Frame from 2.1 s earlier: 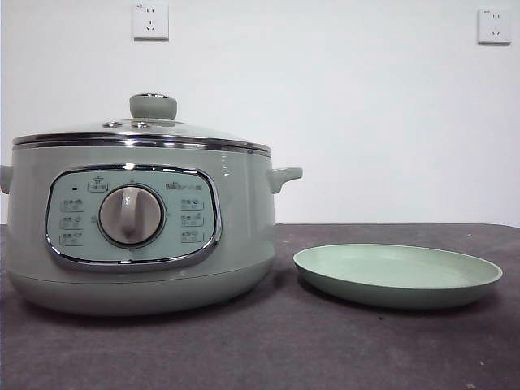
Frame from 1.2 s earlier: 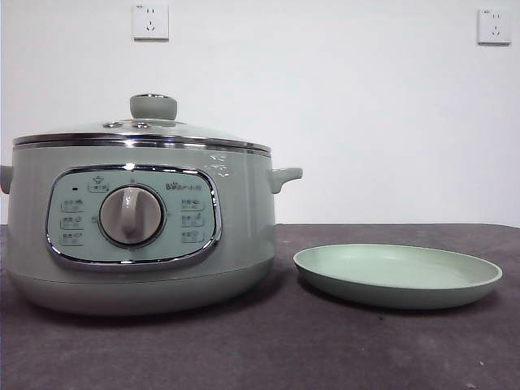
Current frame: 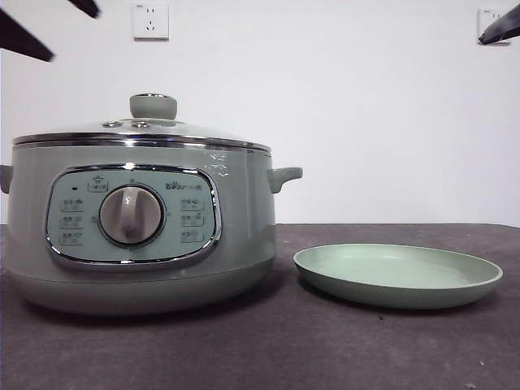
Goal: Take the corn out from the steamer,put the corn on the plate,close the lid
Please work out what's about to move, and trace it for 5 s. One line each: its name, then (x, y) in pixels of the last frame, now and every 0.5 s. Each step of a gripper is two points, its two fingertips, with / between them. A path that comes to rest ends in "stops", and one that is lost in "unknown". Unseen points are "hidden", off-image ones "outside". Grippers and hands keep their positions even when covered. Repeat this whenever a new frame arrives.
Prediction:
glass steamer lid with knob: (144, 130) (144, 130) (144, 130) (143, 128) (108, 72) hidden hidden hidden hidden (77, 0) (77, 0)
yellow corn cob: hidden hidden hidden hidden hidden hidden hidden hidden hidden (419, 110) (406, 207)
left gripper: (52, 58)/(98, 15) (117, 90)/(167, 65) (137, 117)/(184, 105) (137, 115)/(179, 110) (97, 51)/(141, 47) outside outside outside outside outside outside
right gripper: (479, 38)/(483, 43) (480, 41)/(484, 45) (483, 42)/(487, 46) (471, 45)/(475, 49) (377, 28)/(406, 66) (230, 63)/(285, 102) (157, 162)/(209, 175) (157, 192)/(185, 194) (248, 158)/(268, 153) (379, 117)/(402, 105) (387, 208)/(410, 198)

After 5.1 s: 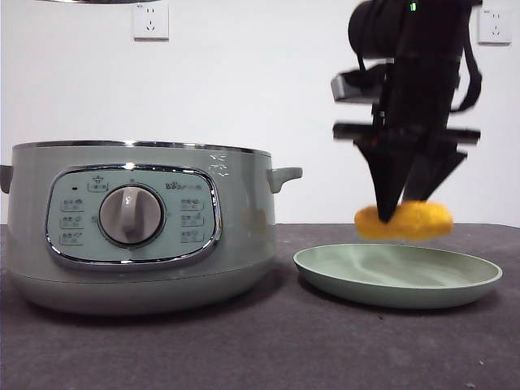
glass steamer lid with knob: (77, 0) (72, 2) (77, 0) (88, 11) (111, 59) (127, 106) (135, 122) (140, 126) (144, 129) stops
yellow corn cob: (404, 221) (401, 246) (399, 263) stops
left gripper: outside outside outside outside (106, 64)/(156, 65) (117, 82)/(165, 82) (130, 106)/(175, 103) (135, 112)/(179, 109) (138, 116)/(182, 112) (137, 119)/(187, 112) (97, 69)/(151, 64)
right gripper: (385, 222)/(408, 213) (383, 245)/(405, 237) (377, 261)/(408, 253) (373, 246)/(417, 241) (379, 182)/(422, 184) (393, 109)/(435, 115) (402, 89)/(445, 96) (404, 90)/(447, 96) (407, 92)/(450, 98) (410, 94)/(454, 101) (411, 86)/(452, 93)

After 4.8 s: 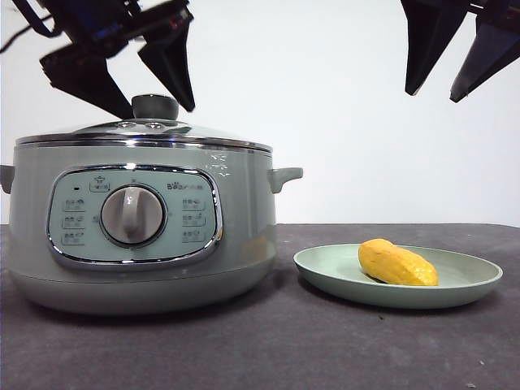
left gripper: (132, 120)/(192, 109) (54, 7)/(102, 10) outside outside outside outside outside outside outside outside outside
right gripper: (410, 94)/(454, 101) (412, 77)/(450, 83) outside (509, 11)/(514, 19) (513, 23)/(517, 32) (518, 30)/(518, 37) stops

